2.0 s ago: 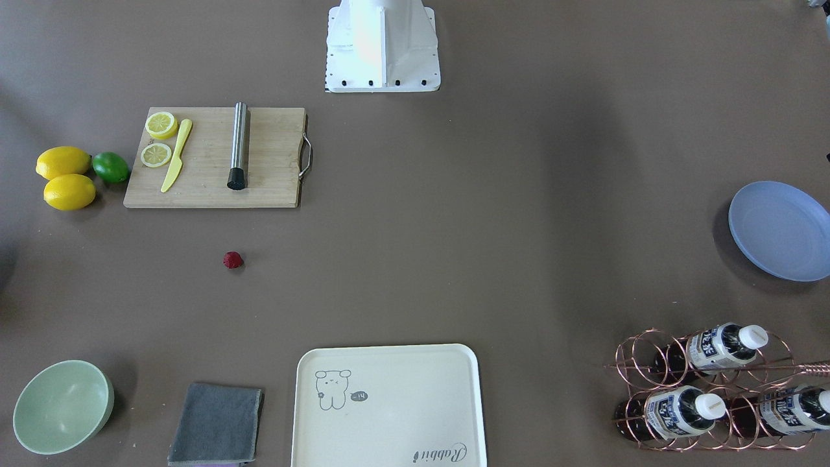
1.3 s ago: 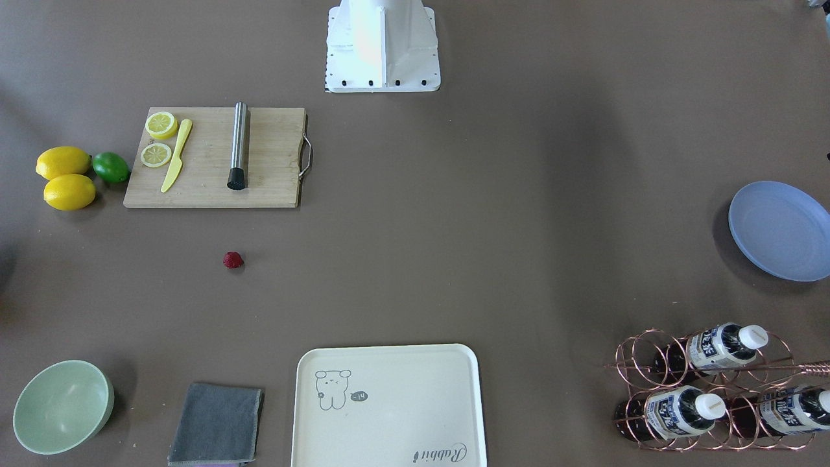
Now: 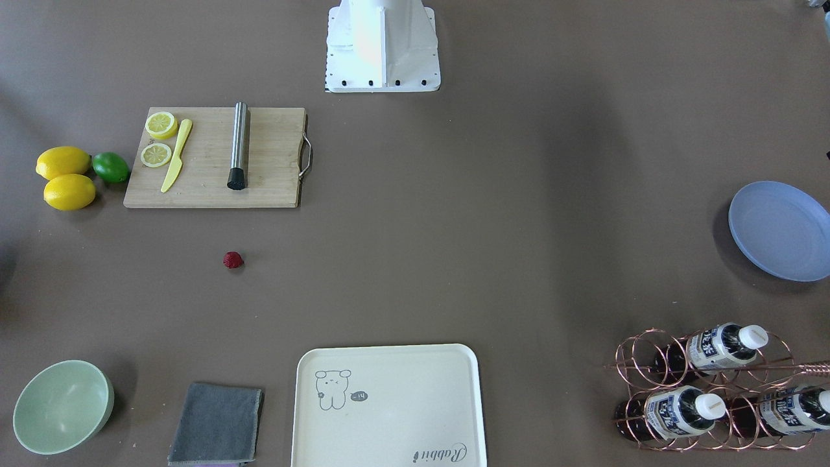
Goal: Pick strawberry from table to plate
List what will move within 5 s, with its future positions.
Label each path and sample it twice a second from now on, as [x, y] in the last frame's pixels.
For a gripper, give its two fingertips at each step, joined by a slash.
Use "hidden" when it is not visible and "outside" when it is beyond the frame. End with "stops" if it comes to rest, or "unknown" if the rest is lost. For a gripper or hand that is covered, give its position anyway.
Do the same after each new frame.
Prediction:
robot's left gripper: outside outside outside outside outside outside outside/[827, 232] outside/[820, 231] outside/[820, 232] outside/[822, 232] outside/[826, 236]

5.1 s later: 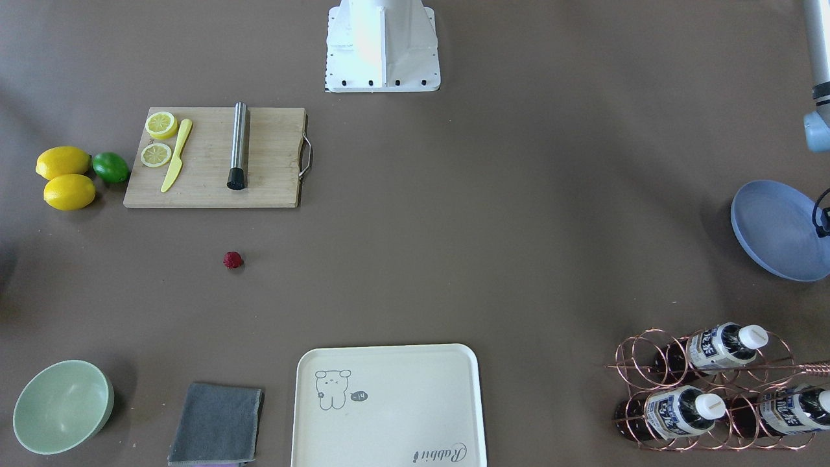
blue plate: [787, 231] [749, 224] [710, 218] [662, 211] [561, 199] [488, 190] [449, 184] [423, 180] [414, 178] [404, 175] [395, 174]
robot's left gripper: outside/[826, 236] [818, 239]/[813, 239] [792, 229]/[791, 229] [709, 198]/[707, 198] [598, 184]/[596, 184] [518, 181]/[517, 181] [491, 174]/[489, 174] [479, 171]/[477, 171] [473, 168]/[471, 168] [464, 164]/[462, 164] [445, 166]/[443, 166]
robot's right gripper: outside outside outside outside [122, 201]/[71, 210] [212, 227]/[163, 235] [251, 247]/[205, 255] [248, 254]/[212, 259] [251, 260]/[221, 264] [247, 262]/[231, 265] [254, 262]/[238, 265]

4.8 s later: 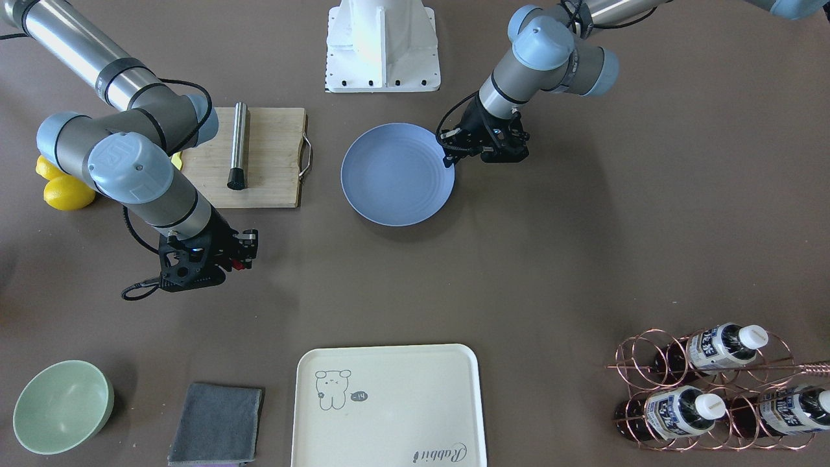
red strawberry: [237, 262] [262, 244] [291, 223] [332, 191] [371, 161] [377, 164] [383, 167] stops
robot's left gripper: [451, 166]/[449, 166] [439, 165]/[436, 165] [455, 166]/[428, 166] [533, 192]/[498, 191] [618, 205]/[579, 202] [629, 204]/[591, 201] [631, 203]/[592, 200] [631, 203]/[592, 200] [678, 209]/[635, 205] outside/[795, 185] outside
robot's right gripper: [249, 264]/[233, 266] [268, 252]/[251, 255] [298, 224]/[282, 227] [352, 182]/[337, 184] [389, 160]/[374, 162] [395, 166]/[380, 168] [393, 169]/[378, 171] [403, 167]/[364, 171] [325, 179]/[276, 184] [93, 203]/[36, 216] outside

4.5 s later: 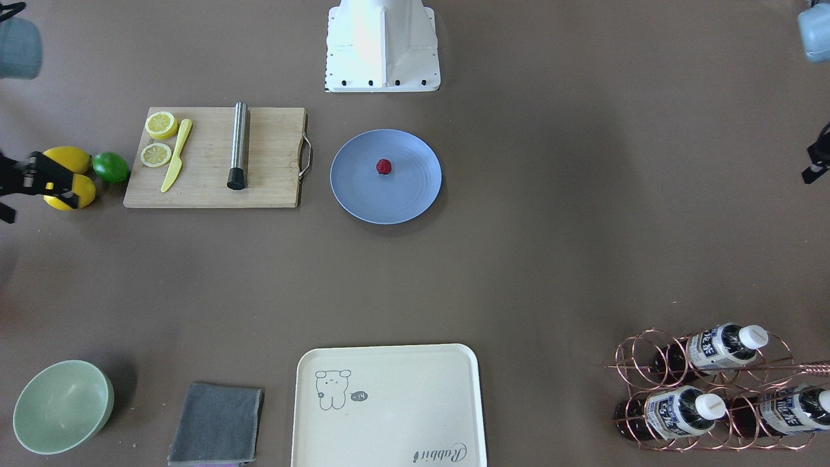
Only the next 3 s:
robot's left gripper: outside/[807, 182] outside stops
robot's right gripper: [76, 203]/[18, 217] outside outside outside stops

